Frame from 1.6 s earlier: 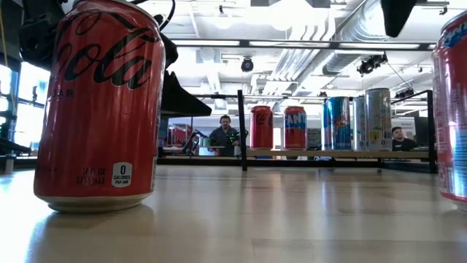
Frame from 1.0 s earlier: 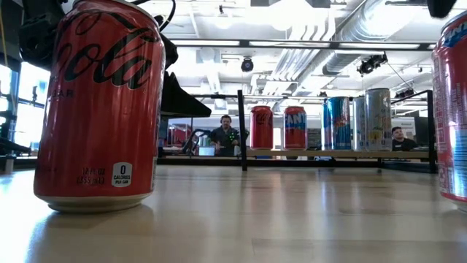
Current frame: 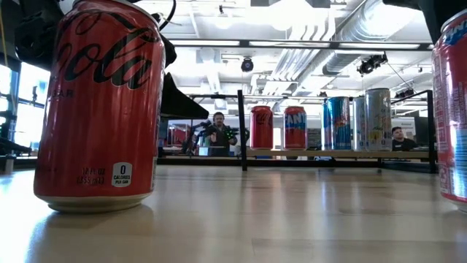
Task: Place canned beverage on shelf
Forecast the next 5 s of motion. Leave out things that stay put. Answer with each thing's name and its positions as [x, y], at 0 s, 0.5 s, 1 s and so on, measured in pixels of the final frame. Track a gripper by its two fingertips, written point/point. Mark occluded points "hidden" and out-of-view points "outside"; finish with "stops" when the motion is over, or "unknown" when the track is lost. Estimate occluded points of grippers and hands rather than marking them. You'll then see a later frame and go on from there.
red Fanta can: [460, 111] [399, 106] [338, 102] [306, 93] [307, 113] [307, 122] [307, 124] [307, 125] [306, 125] [302, 125] [302, 125]
robot's left gripper: [209, 101]/[209, 101] [209, 101]/[209, 101] [209, 101]/[209, 101] [209, 101]/[209, 101] [211, 97]/[211, 97] [211, 96]/[211, 96] [211, 97]/[211, 97] [211, 97]/[211, 97] [212, 89]/[212, 89] [209, 79]/[209, 79] [177, 70]/[177, 70]
robot's right gripper: outside/[454, 57] [459, 37]/[405, 69] [334, 59]/[332, 68] [295, 68]/[305, 70] [299, 91]/[311, 93] [298, 102]/[311, 105] [292, 99]/[306, 101] [313, 81]/[315, 81] [320, 121]/[320, 120] [307, 110]/[308, 110] [282, 66]/[282, 66]

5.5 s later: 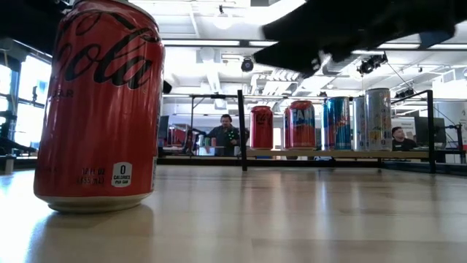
red Coca-Cola can: [101, 108] [101, 108] [101, 108] [101, 108] [102, 108] [104, 108] [150, 90] [253, 35] [290, 65] [277, 92] [268, 115]
robot's left gripper: [172, 74]/[172, 74] [167, 85]/[167, 85] [167, 86]/[167, 86] [167, 86]/[167, 86] [167, 85]/[167, 85] [167, 85]/[167, 85] [167, 85]/[167, 85] [167, 85]/[167, 85] [169, 82]/[169, 82] stops
robot's right gripper: [265, 35]/[255, 56] outside/[166, 31] outside/[139, 32] outside/[122, 41] [105, 1]/[124, 51] [109, 12]/[123, 53] outside/[143, 32] outside [294, 27]/[291, 33] [275, 60]/[274, 65] [265, 88]/[266, 90]

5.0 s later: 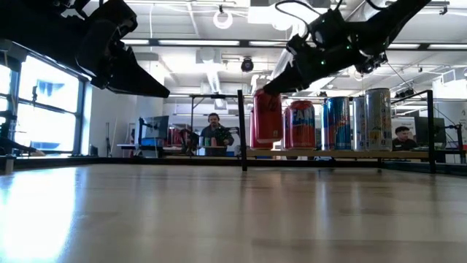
robot's left gripper: [170, 80]/[170, 80] [170, 80]/[170, 80] [170, 79]/[170, 79] [170, 79]/[170, 79] [172, 81]/[172, 81] [172, 82]/[172, 81] [189, 66]/[189, 66] [202, 64]/[202, 64] [170, 66]/[170, 66] [158, 73]/[158, 73] [145, 59]/[145, 59]
robot's right gripper: [265, 88]/[266, 90] [264, 96]/[266, 98] [264, 85]/[267, 87] [270, 89]/[270, 90] [278, 104]/[278, 104] [277, 101]/[277, 101] [292, 86]/[292, 86] [330, 83]/[330, 83] [349, 85]/[349, 85] [358, 76]/[358, 76] [359, 70]/[359, 70]

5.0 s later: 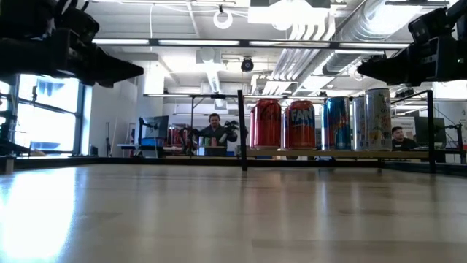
robot's left gripper: [145, 59]/[145, 59] [127, 45]/[127, 45] [123, 47]/[123, 47] [125, 53]/[125, 53] stops

